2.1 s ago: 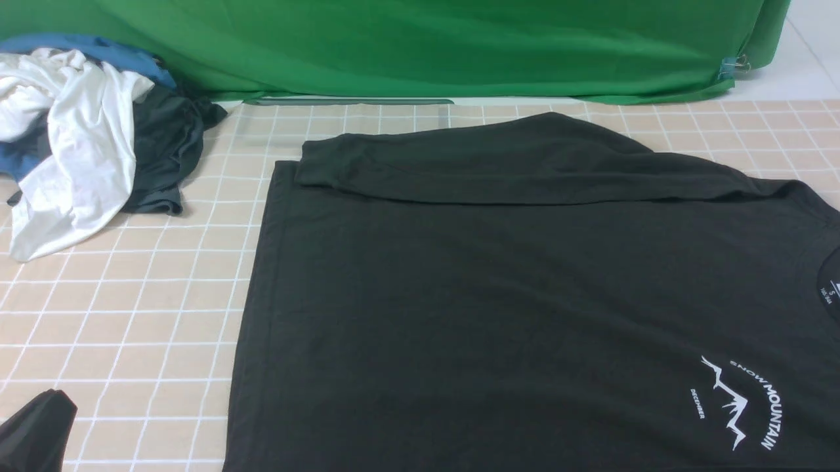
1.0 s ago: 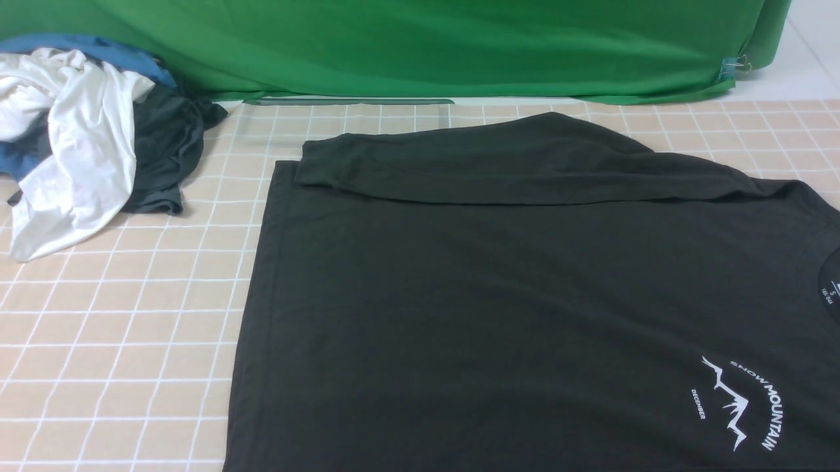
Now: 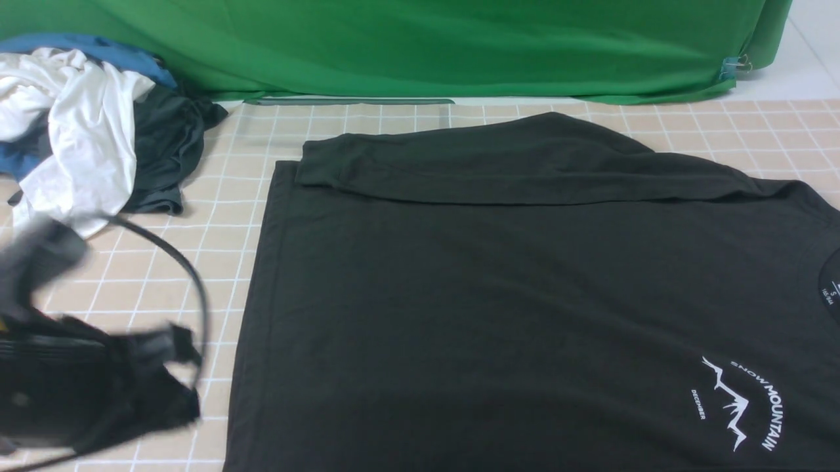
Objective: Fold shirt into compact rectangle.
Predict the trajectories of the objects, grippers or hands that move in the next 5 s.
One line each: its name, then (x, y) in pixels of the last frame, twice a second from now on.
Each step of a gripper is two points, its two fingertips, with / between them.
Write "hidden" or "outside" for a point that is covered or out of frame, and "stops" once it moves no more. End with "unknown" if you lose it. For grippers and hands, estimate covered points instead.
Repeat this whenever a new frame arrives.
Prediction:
robot's left gripper: (176, 396)/(178, 395) outside outside outside (288, 447)/(292, 448) (242, 223)/(246, 223) (251, 208)/(255, 209) (235, 210)/(262, 216) (214, 460)/(216, 460) outside outside
robot's right gripper: outside (823, 263)/(827, 261) (786, 278)/(790, 277) (785, 277)/(790, 276) (785, 278)/(790, 276) (787, 268)/(792, 267) (786, 268)/(792, 266) (784, 274)/(792, 271) (784, 291)/(791, 288) (784, 289)/(792, 286) (786, 298)/(795, 294)

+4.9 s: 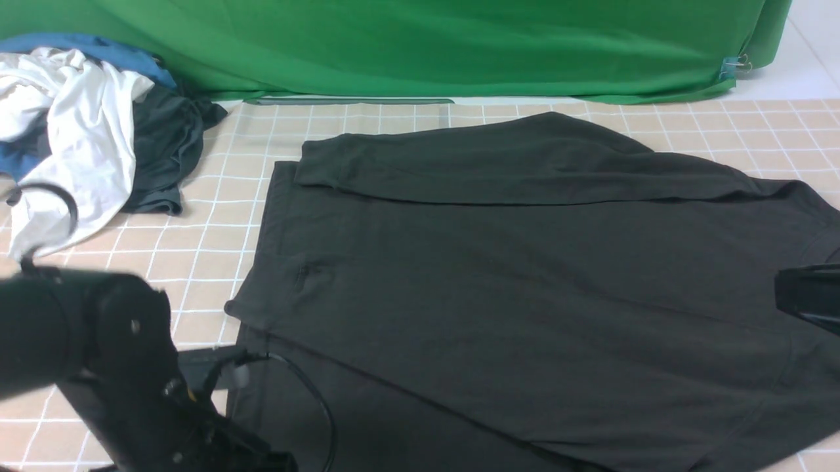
robot's left gripper: outside outside outside outside outside outside outside outside outside outside (248, 221)/(249, 220)
robot's right gripper: (783, 290)/(793, 286) (817, 386)/(833, 383) (734, 430)/(785, 415) (738, 439)/(750, 435) (785, 438)/(789, 436) outside outside outside outside outside (796, 456)/(804, 452)

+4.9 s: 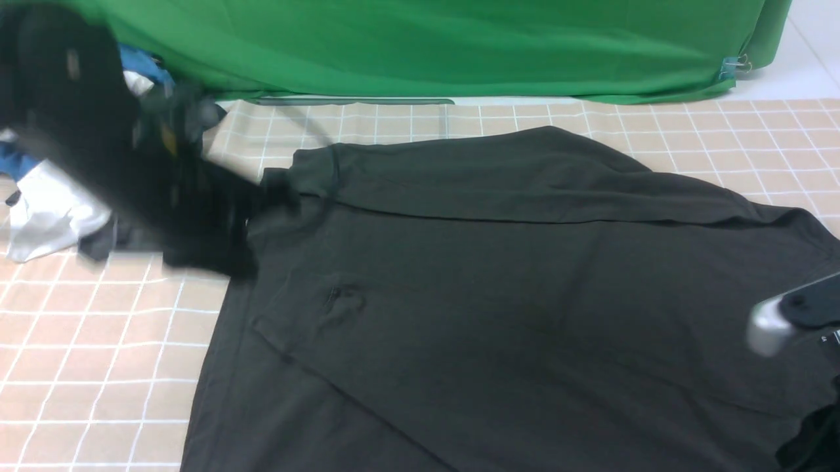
robot's left gripper: (241, 275)/(243, 274) (266, 159)/(281, 156) (280, 176)/(314, 170) (286, 180)/(318, 175) (291, 158)/(295, 158) (268, 154)/(273, 154) (224, 248)/(229, 248) (222, 291)/(227, 290) (212, 314)/(245, 309) (264, 298)/(267, 298) (321, 311)/(322, 311)
robot's right gripper: (787, 468)/(795, 464) (809, 452)/(818, 448) (804, 456)/(817, 452) (802, 459)/(816, 455) (801, 460)/(816, 455) (796, 453)/(812, 448) (785, 418)/(802, 413) (781, 410)/(799, 405) (806, 379)/(827, 373) (836, 243)/outside (745, 267)/(791, 279)

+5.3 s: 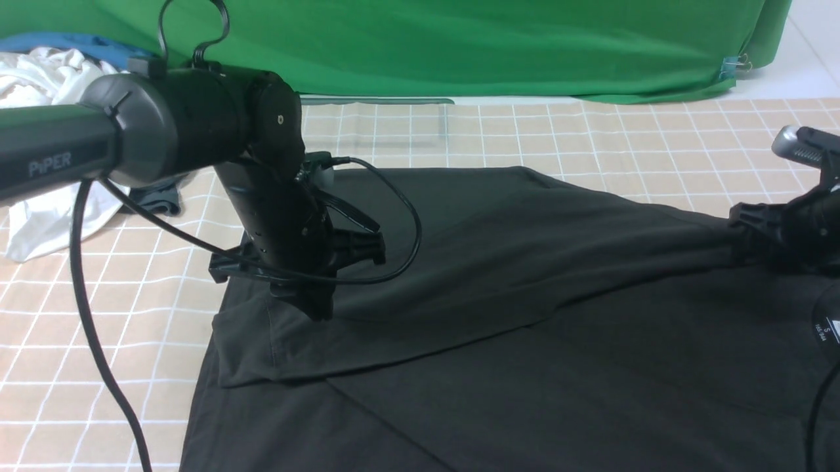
robot's left gripper: (324, 311)/(325, 311) (324, 310)/(326, 310) (324, 310)/(326, 310) (321, 310)/(323, 310) (300, 282)/(301, 282) (184, 471)/(186, 471) outside outside outside outside outside/(151, 471)
robot's right gripper: (737, 252)/(780, 265) (750, 234)/(761, 236) (788, 204)/(794, 205) (789, 202)/(795, 202) (791, 179)/(807, 181) outside (787, 153)/(792, 152) (774, 166)/(778, 166) (812, 396)/(833, 395) outside outside

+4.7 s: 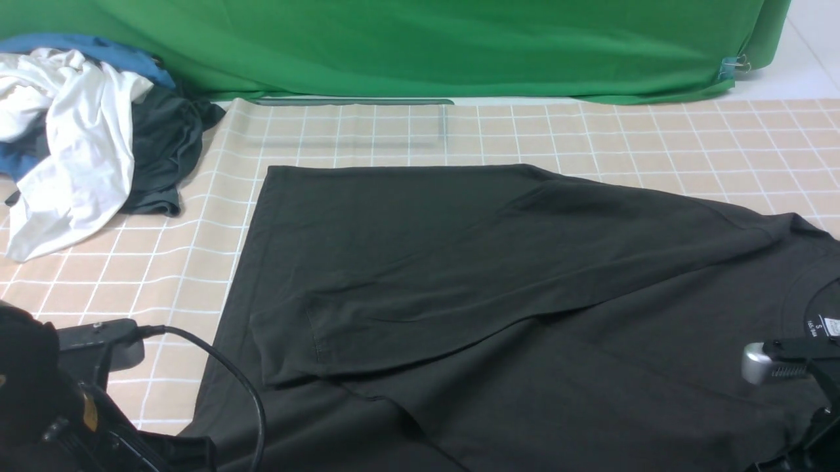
dark long-sleeve shirt: (518, 330) (514, 330) (514, 283) (522, 256) stops
robot's left gripper: outside (140, 409)/(144, 408) (186, 257)/(189, 255) (235, 180)/(238, 179) (246, 199)/(249, 197) (247, 198)/(250, 197) (248, 198)/(250, 197) (259, 190)/(261, 188) (224, 189)/(235, 182) (313, 208)/(322, 204) (303, 188)/(305, 187)
robot's right gripper: outside outside (783, 282)/(790, 280) (723, 194)/(729, 193) (679, 173)/(703, 169) (551, 241)/(554, 240) (542, 211)/(545, 210) (553, 165)/(556, 164) (567, 193)/(570, 192) (569, 197)/(571, 196) (578, 186)/(581, 185)

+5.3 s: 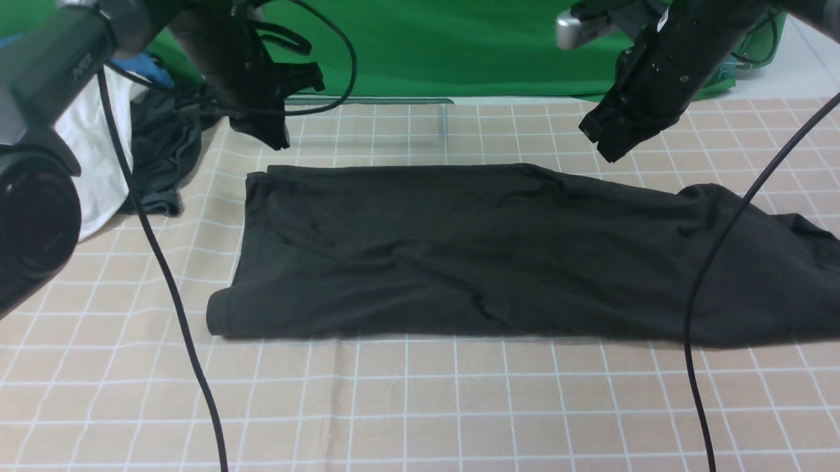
dark long-sleeve shirt: (522, 256) (522, 256) (522, 256) (522, 256) (522, 256) (522, 254) (520, 249) (520, 249) (520, 248) (520, 240) (520, 233)
robot's left gripper: (282, 141)/(283, 141) (285, 160)/(319, 168) (290, 180)/(308, 188) (311, 187)/(329, 200) (303, 178)/(325, 199) (305, 192)/(307, 193) (308, 145)/(310, 146) (308, 145)/(310, 146) (309, 145)/(311, 146) (295, 142)/(298, 143) (299, 151)/(313, 156)
robot's right gripper: (604, 153)/(607, 152) (599, 154)/(602, 152) (595, 154)/(598, 152) (594, 154)/(596, 153) (590, 154)/(593, 153) (590, 154)/(593, 153) (579, 134)/(595, 123) (566, 188)/(590, 171) (575, 186)/(579, 183) (581, 150)/(585, 148) (572, 134)/(585, 127)

